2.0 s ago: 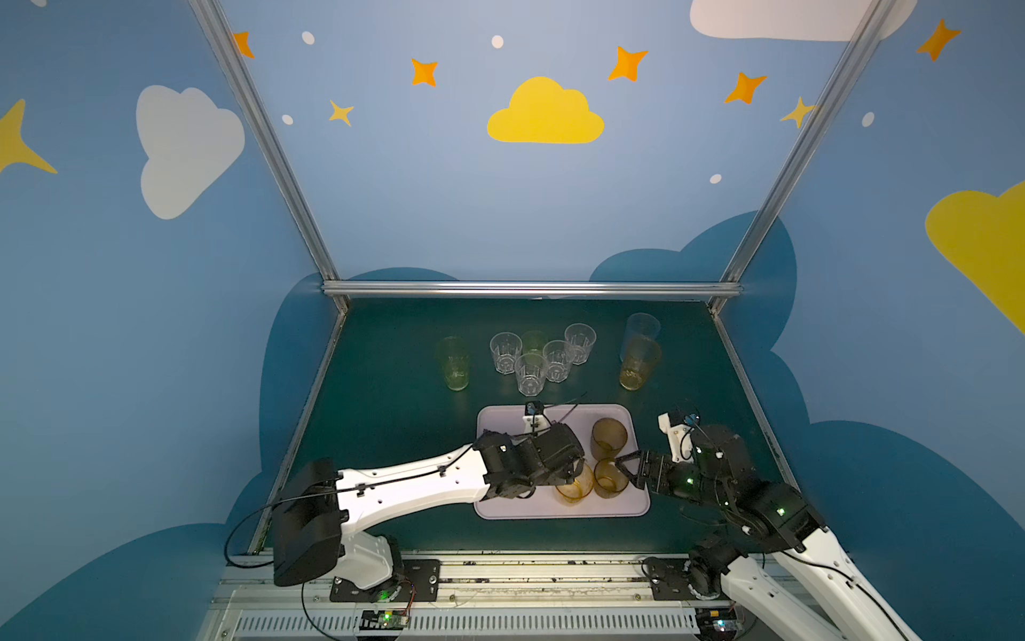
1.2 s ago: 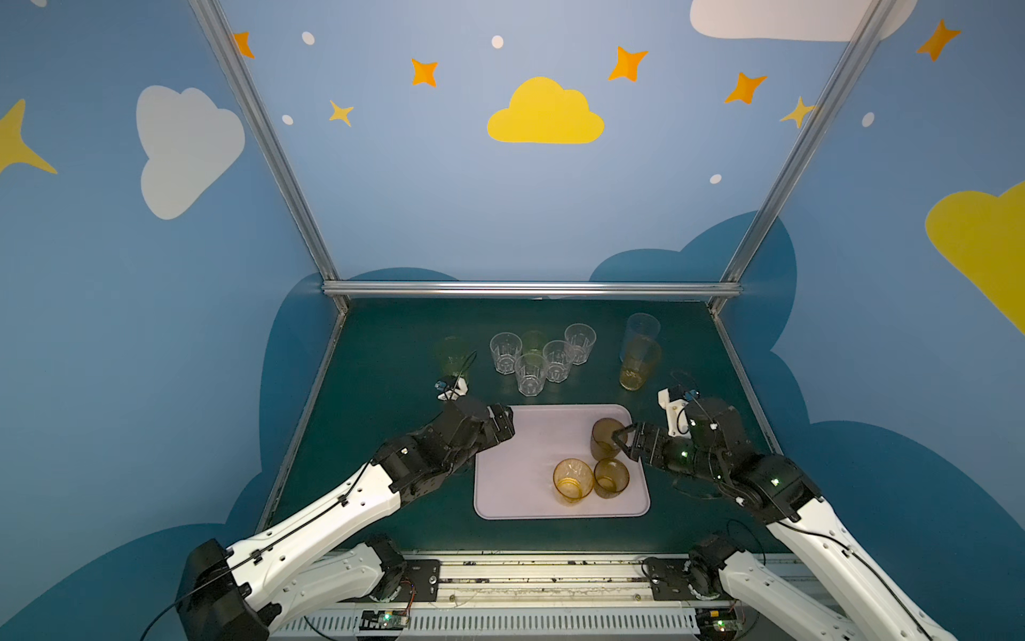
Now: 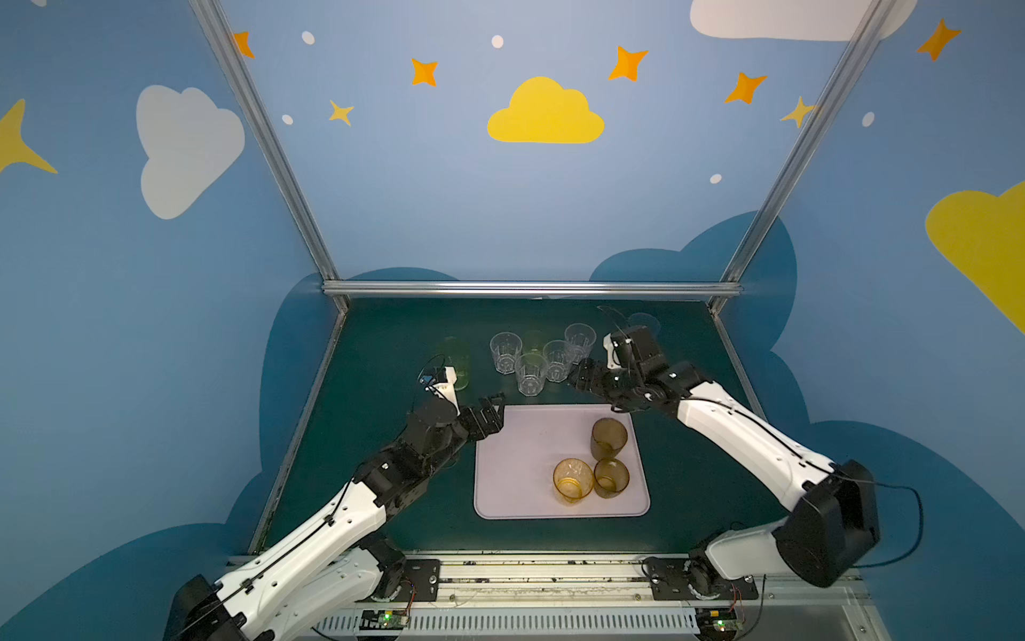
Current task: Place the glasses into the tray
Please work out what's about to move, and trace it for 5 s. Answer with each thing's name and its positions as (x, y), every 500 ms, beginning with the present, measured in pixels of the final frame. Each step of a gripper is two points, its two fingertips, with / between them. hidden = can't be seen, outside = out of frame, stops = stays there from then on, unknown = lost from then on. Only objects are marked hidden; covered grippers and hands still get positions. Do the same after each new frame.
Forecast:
clear faceted glass: (530, 373) (530, 373) (530, 373) (530, 373) (525, 375) (523, 379) (531, 381) (554, 392) (565, 401) (572, 410) (580, 418)
robot's left gripper: (470, 403)/(506, 398) (471, 400)/(506, 395) (474, 403)/(507, 396) (474, 403)/(507, 396) (471, 401)/(504, 394) (468, 404)/(501, 396) (469, 405)/(501, 397) (482, 405)/(516, 400) (488, 415)/(520, 412) stops
robot's right gripper: (569, 379)/(596, 390) (544, 365)/(561, 373) (543, 364)/(556, 370) (540, 365)/(550, 369) (542, 372)/(542, 372) (541, 377)/(541, 377) (548, 376)/(548, 376) (574, 392)/(574, 392) (606, 407)/(606, 407) (622, 420)/(622, 420) (602, 416)/(602, 416)

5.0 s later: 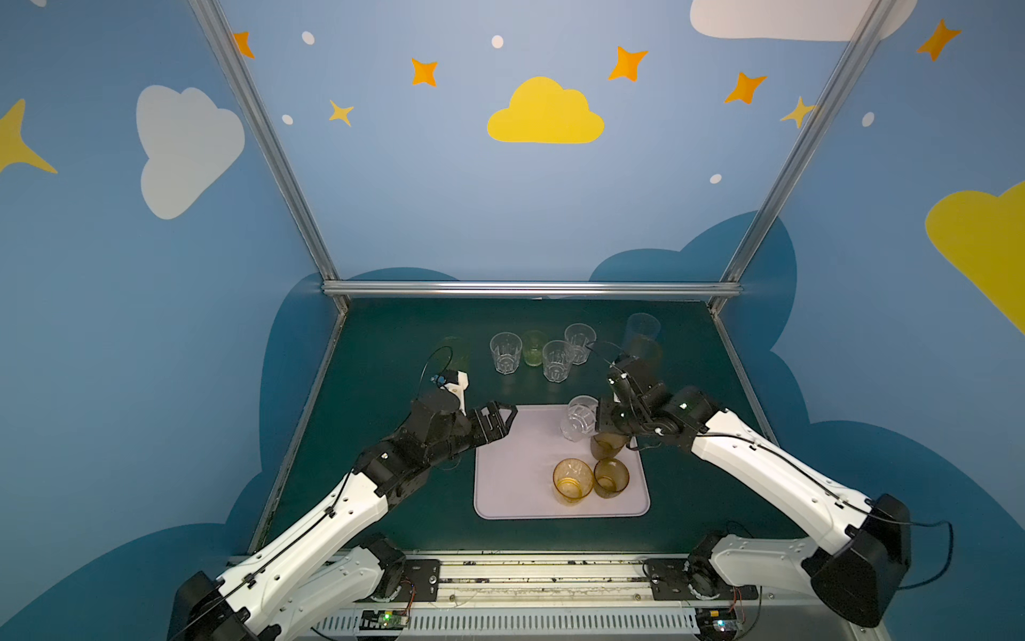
clear faceted glass: (580, 418) (576, 424) (573, 430) (570, 435) stops
robot's left gripper: (485, 418)/(517, 411) (479, 415)/(511, 406) (479, 416)/(512, 407) (478, 417)/(511, 407) (476, 420)/(509, 410) (476, 421)/(509, 411) (484, 408)/(518, 397) (480, 374)/(515, 362) (468, 358)/(501, 343) stops
robot's right gripper: (602, 416)/(602, 416) (592, 425)/(592, 425) (588, 430)/(588, 430) (584, 432)/(587, 432) (575, 432)/(592, 432) (563, 425)/(589, 426) (567, 408)/(598, 410) (583, 423)/(614, 422) (592, 426)/(622, 426) stops

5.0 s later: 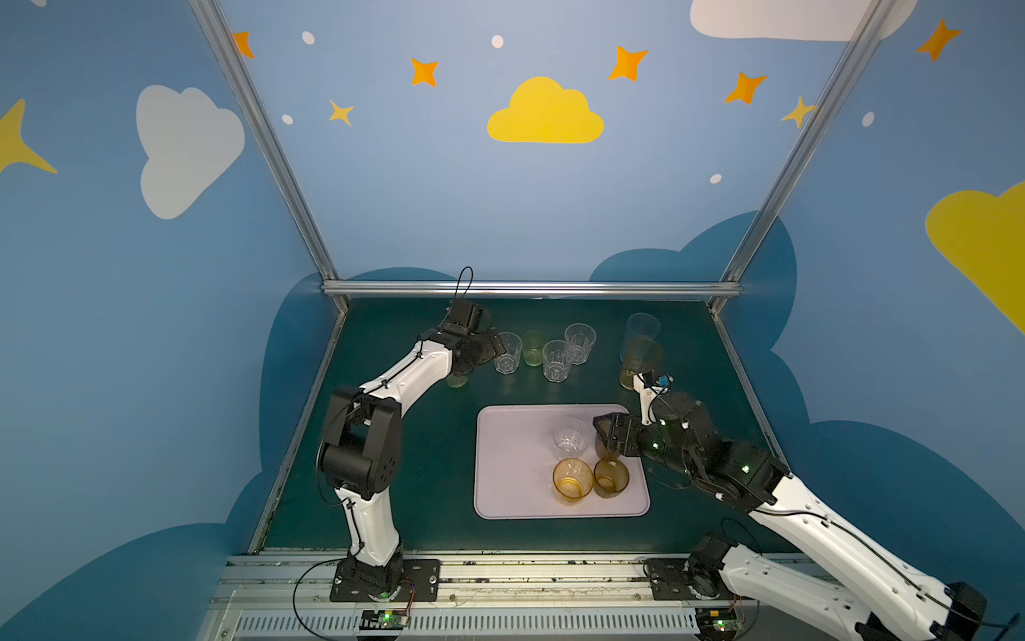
robot's left gripper: (469, 358)/(500, 345) (470, 361)/(499, 350) (479, 357)/(508, 347) (487, 358)/(510, 351) (494, 352)/(507, 348) stops

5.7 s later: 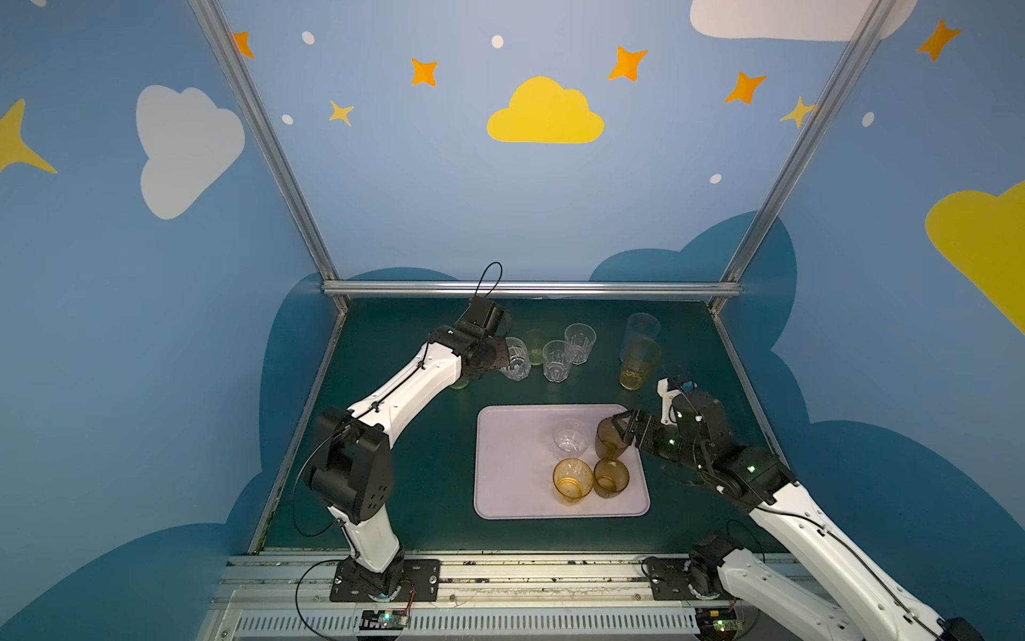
clear ribbed glass: (512, 359) (506, 371) (503, 389) (507, 421) (505, 449) (505, 463) (512, 470) (524, 479) stops
robot's left gripper: (496, 356)/(497, 356) (491, 365)/(492, 365) (484, 388)/(485, 388) (492, 419)/(493, 419) (491, 445)/(492, 446) (487, 460)/(488, 461) (495, 467)/(496, 467) (509, 475)/(512, 475) (519, 472)/(524, 473) (499, 463)/(536, 469) (478, 431)/(518, 427)

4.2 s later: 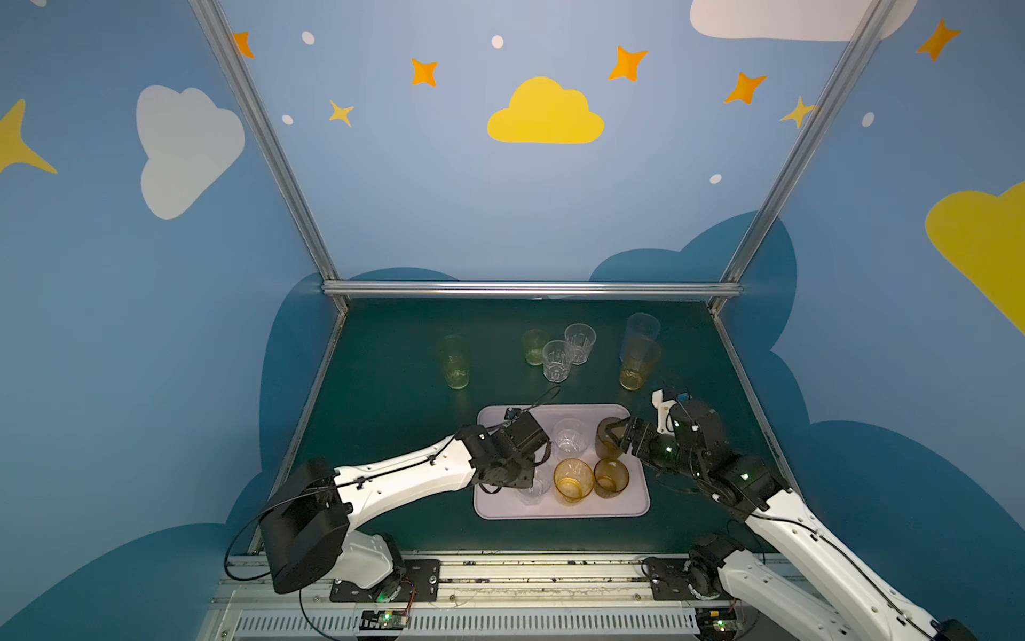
robot's left gripper: (516, 471)/(528, 474) (492, 451)/(534, 455) (471, 427)/(510, 421) (465, 421)/(502, 413) stops
robot's right gripper: (608, 428)/(631, 441) (609, 426)/(633, 440) (589, 386)/(615, 399) (568, 366)/(594, 376) (567, 366)/(585, 373) (563, 359)/(580, 365) (569, 357)/(578, 360) (570, 353)/(575, 355) (574, 359)/(574, 359) stops

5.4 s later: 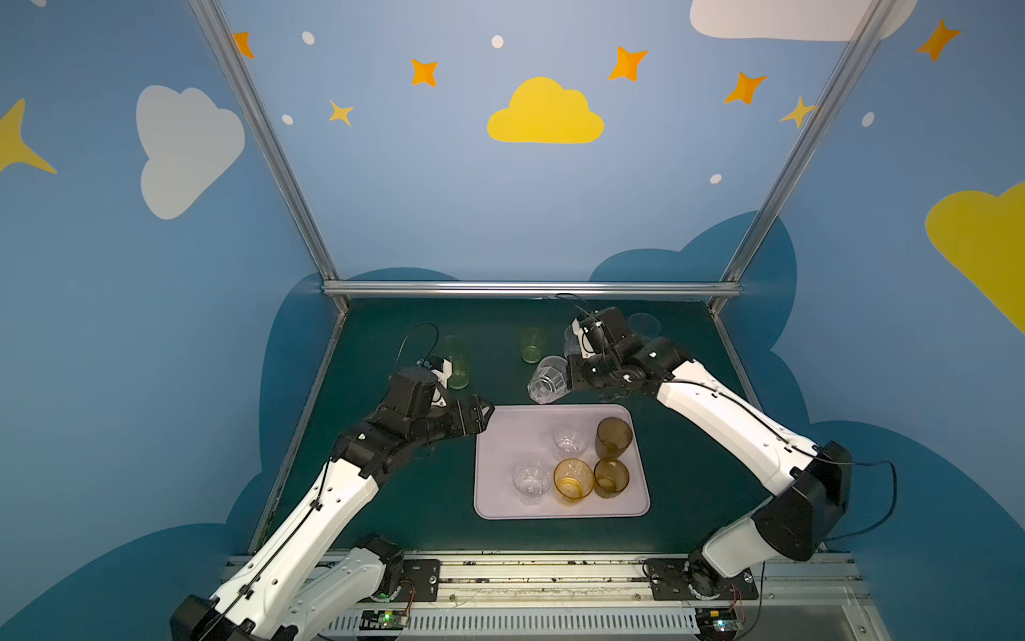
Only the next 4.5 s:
clear faceted glass: (551, 380) (548, 421) (542, 434) (537, 434) (533, 435) stops
robot's left gripper: (458, 410)/(494, 408) (440, 416)/(479, 419) (429, 415)/(470, 416) (425, 414)/(465, 414) stops
robot's right gripper: (569, 374)/(569, 374) (570, 422)/(570, 422) (560, 426)/(560, 426) (554, 425)/(554, 425) (551, 428)/(551, 428) (548, 432)/(548, 432) (539, 435)/(548, 433) (527, 433)/(550, 428) (521, 417)/(554, 412) (554, 430)/(588, 426)

